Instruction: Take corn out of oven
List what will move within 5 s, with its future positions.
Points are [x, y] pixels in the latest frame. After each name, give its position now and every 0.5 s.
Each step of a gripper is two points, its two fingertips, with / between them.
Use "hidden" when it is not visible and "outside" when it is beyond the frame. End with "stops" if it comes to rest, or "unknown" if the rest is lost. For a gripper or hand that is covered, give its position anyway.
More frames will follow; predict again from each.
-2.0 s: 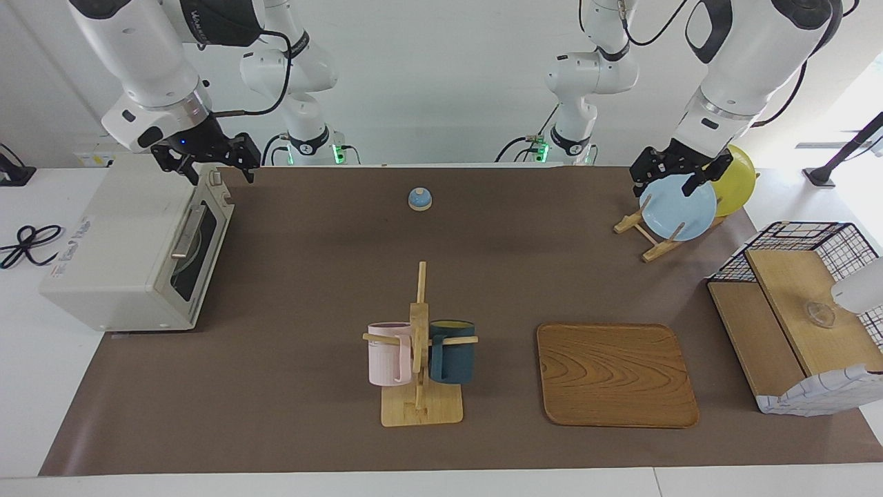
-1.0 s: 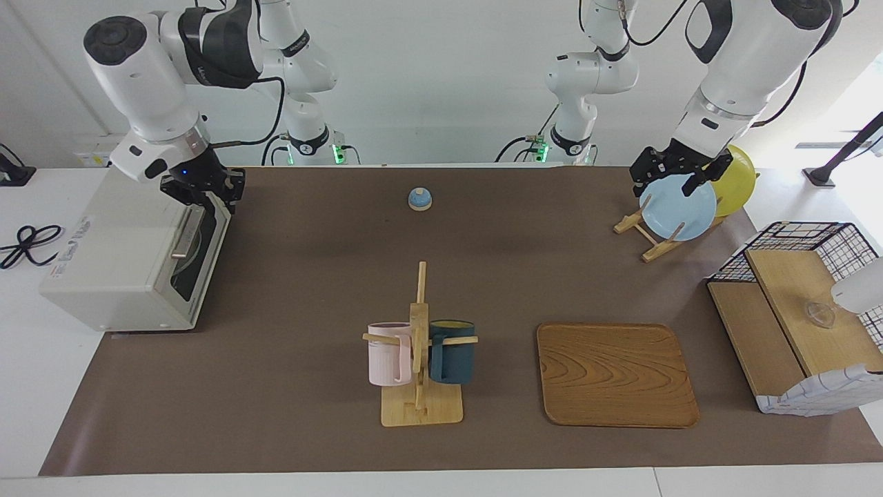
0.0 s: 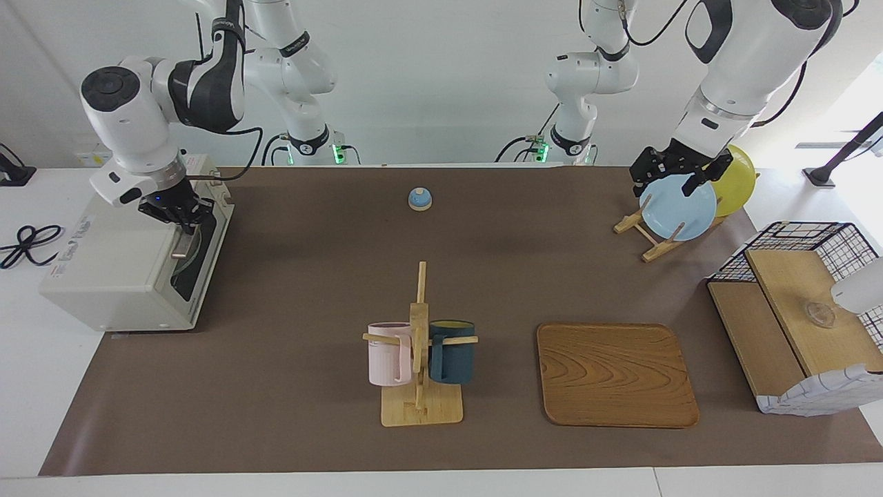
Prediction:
toaster oven door: [199, 250] [201, 250] [213, 254] [229, 260] [239, 268] stops
light green plate: hidden hidden [183, 248] [188, 248] [192, 249] [195, 250] [196, 250] [199, 251] [200, 251] [200, 251] [218, 249]
yellow corn cob: hidden hidden [173, 247] [182, 246] [191, 247] [195, 248] [196, 248] [196, 248] [196, 248] [196, 248] [208, 244]
robot's right gripper: [188, 230]/[188, 230] [195, 232]/[195, 232] [225, 239]/[225, 239] [264, 260]/[264, 260] [279, 275]/[279, 275] [288, 280]/[289, 280] [279, 270]/[288, 270] [225, 244]/[262, 245] [226, 250]/[250, 250] [235, 247]/[238, 247] [258, 233]/[259, 233]

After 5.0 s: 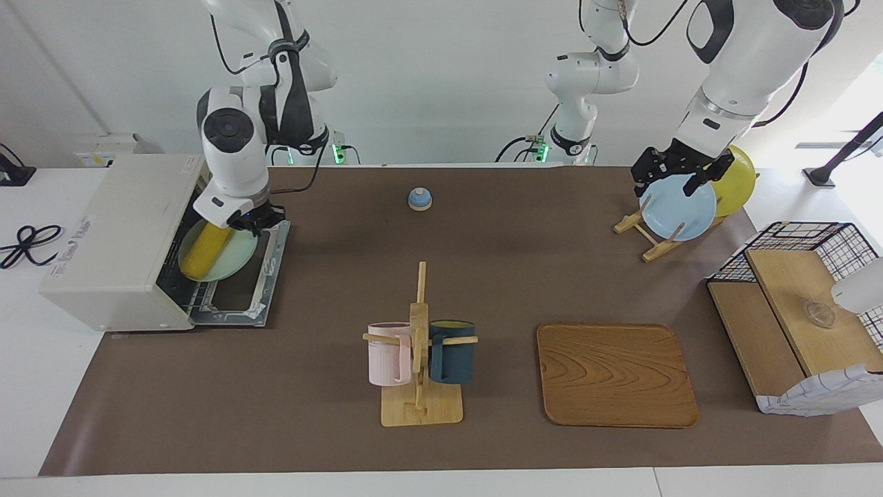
light green plate: [218, 248] [300, 238] [361, 237] [391, 250] [417, 266] stops
yellow corn cob: [208, 244] [292, 234] [353, 235] [385, 249] [412, 265] stops
robot's left gripper: [642, 194]/[687, 192] [646, 194]/[691, 192] [656, 194]/[701, 191] [664, 196]/[708, 192] [665, 200]/[709, 196] [651, 205]/[696, 205] [578, 219]/[622, 227] [481, 232]/[520, 246] [418, 245]/[452, 260] [404, 264]/[438, 278] [395, 259]/[428, 273]
robot's right gripper: [258, 233]/[260, 232] [330, 218]/[332, 218] [423, 240]/[424, 240] [451, 261]/[452, 261] [449, 261]/[462, 261] [425, 252]/[451, 253] [361, 238]/[386, 240] [317, 247]/[330, 248] [311, 253]/[311, 253] [298, 251]/[298, 251] [287, 246]/[287, 246]

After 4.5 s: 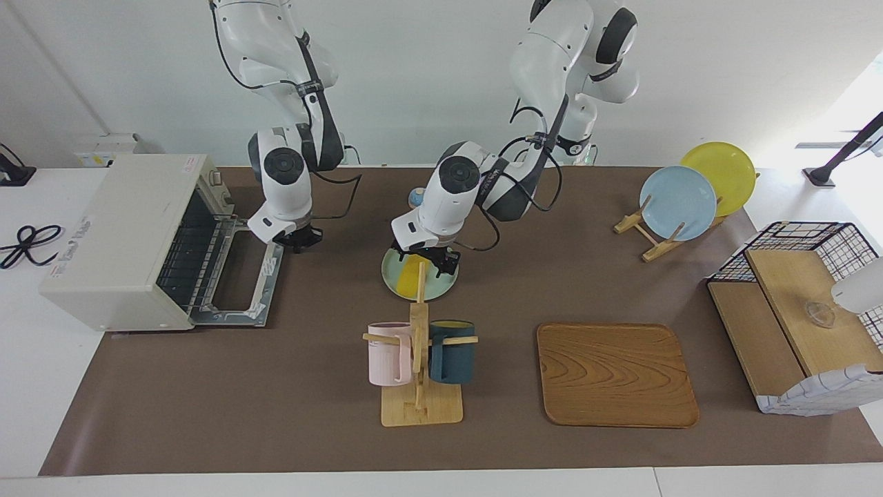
toaster oven door: [243, 272] [231, 265] [220, 257] [203, 251] stops
yellow corn cob: [415, 266] [414, 267] [413, 268] [422, 271] [493, 286] [575, 324] [605, 360] [608, 372] stops
robot's left gripper: [403, 263]/[437, 278] [395, 259]/[428, 273] [400, 266]/[427, 276] [412, 272]/[432, 278] [471, 276]/[494, 279] [573, 324]/[596, 323] [600, 370]/[623, 367] [598, 381]/[620, 378] [597, 380]/[636, 377] [632, 353]/[673, 348] [659, 276]/[701, 270]
robot's right gripper: [296, 251]/[297, 251] [287, 246]/[287, 246] [266, 227]/[266, 227] [209, 205]/[209, 205] [197, 203]/[197, 203] [229, 193]/[234, 192] [234, 204]/[269, 199] [232, 201]/[281, 194] [227, 194]/[276, 189] [226, 193]/[275, 188] [213, 191]/[263, 187]

